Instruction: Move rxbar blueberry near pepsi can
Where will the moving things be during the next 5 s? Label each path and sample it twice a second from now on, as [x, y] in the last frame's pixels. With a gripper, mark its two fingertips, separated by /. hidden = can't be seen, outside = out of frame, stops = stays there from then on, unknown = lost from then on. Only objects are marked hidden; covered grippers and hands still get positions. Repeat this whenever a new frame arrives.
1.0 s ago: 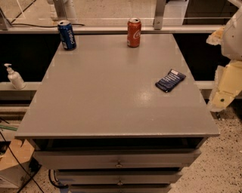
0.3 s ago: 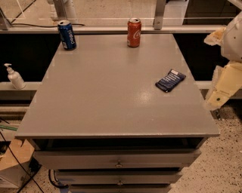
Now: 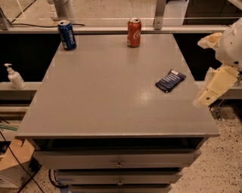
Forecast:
dark blue rxbar blueberry bar: [171, 81] [171, 81] [171, 81] [171, 81] [171, 81] [171, 81] [171, 81] [170, 80] [167, 78] [159, 68] [152, 59]
white robot gripper with yellow fingers: [197, 104]/[199, 44] [186, 99]/[193, 47] [180, 98]/[189, 49] [171, 93]/[183, 51] [165, 91]/[179, 54] [163, 93]/[178, 60] [161, 95]/[175, 66] [161, 91]/[171, 68] [160, 83]/[166, 69] [154, 73]/[157, 62] [147, 63]/[149, 55]

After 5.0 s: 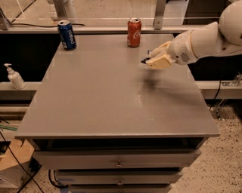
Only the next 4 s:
dark blue rxbar blueberry bar: [152, 59] [147, 54] [142, 49] [123, 46] [103, 45] [95, 47] [86, 48] [80, 50] [80, 52]
white robot gripper with yellow fingers: [147, 63]/[149, 55] [143, 58]/[144, 50] [138, 53]/[140, 45] [119, 51]/[120, 43] [100, 50]/[101, 42] [91, 51]/[92, 43] [82, 52]/[83, 45] [77, 57]/[80, 42] [78, 67]/[86, 31]

